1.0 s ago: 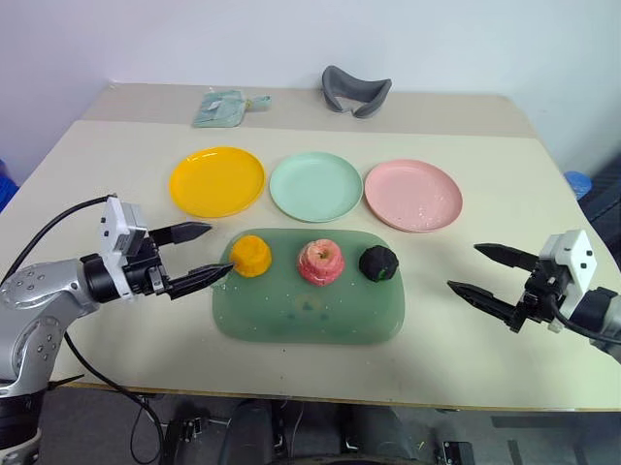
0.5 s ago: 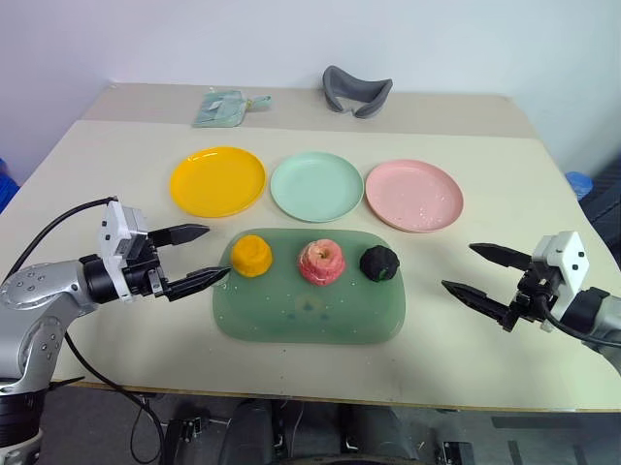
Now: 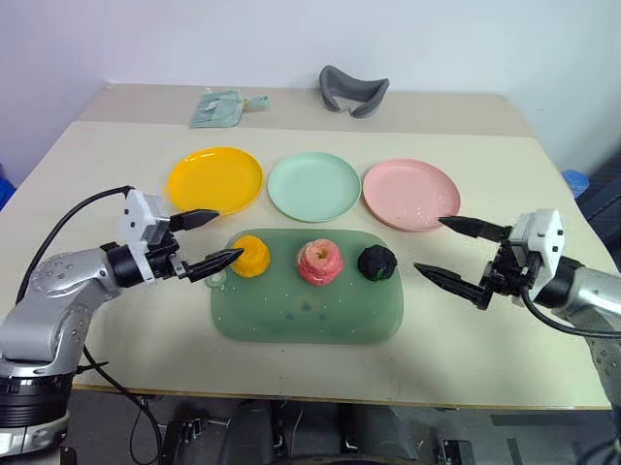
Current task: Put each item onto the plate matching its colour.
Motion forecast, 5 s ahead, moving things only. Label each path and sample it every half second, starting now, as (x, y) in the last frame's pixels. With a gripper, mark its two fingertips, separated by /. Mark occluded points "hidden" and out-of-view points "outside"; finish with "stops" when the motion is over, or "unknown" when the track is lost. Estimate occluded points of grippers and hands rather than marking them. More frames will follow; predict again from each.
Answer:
yellow pepper-like item: (250, 256) (250, 254) (250, 253) (235, 219) (203, 147) (205, 162) hidden (205, 162) stops
pink-red apple: (320, 262) (320, 262) (320, 262) (320, 262) (320, 262) (320, 262) (320, 262) (320, 262) (320, 262) (318, 262) (333, 212)
left gripper: (220, 213)/(244, 250) (230, 222)/(253, 252) (240, 230)/(261, 255) (227, 204)/(249, 219) (192, 143)/(215, 140) (186, 155)/(222, 147) (257, 150)/(293, 169) (234, 220)/(244, 265) (231, 254)/(231, 312) (237, 248)/(241, 305) (233, 231)/(248, 278)
right gripper: (438, 219)/(413, 264) (413, 222)/(395, 270) (388, 225)/(377, 277) (381, 212)/(368, 263) (386, 177)/(362, 222) (383, 172)/(356, 215) (375, 176)/(348, 219) (343, 214)/(323, 257) (332, 234)/(316, 275) (329, 241)/(313, 274) (347, 201)/(328, 222)

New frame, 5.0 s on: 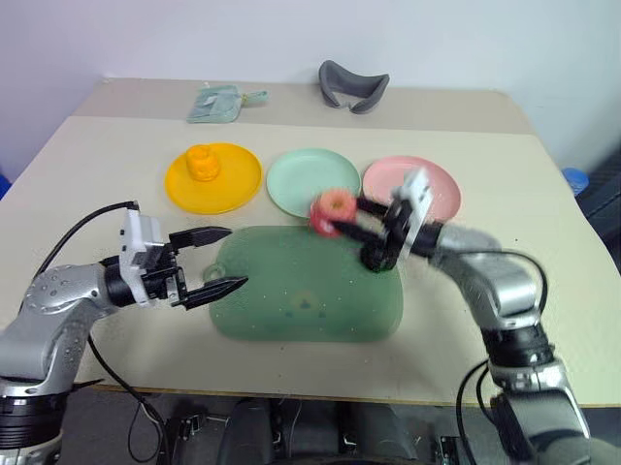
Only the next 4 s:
pink-red apple: (333, 212) (396, 158) (400, 170) (402, 175) stops
dark green round item: (377, 255) (381, 254) (381, 254) (381, 254) (379, 254) (375, 236) (339, 191) (306, 195) (302, 195)
left gripper: (233, 231)/(248, 278) (259, 217)/(284, 254) (260, 225)/(284, 263) (261, 230)/(284, 270) (265, 232)/(285, 273) (261, 228)/(284, 266) (246, 201)/(279, 229) (237, 197)/(275, 222) (219, 212)/(255, 239)
right gripper: (347, 201)/(328, 222) (408, 150)/(387, 160) (427, 152)/(398, 167) (421, 184)/(392, 207) (398, 219)/(374, 242) (379, 227)/(358, 246) (345, 179)/(322, 197) (335, 176)/(308, 201) (400, 197)/(371, 225)

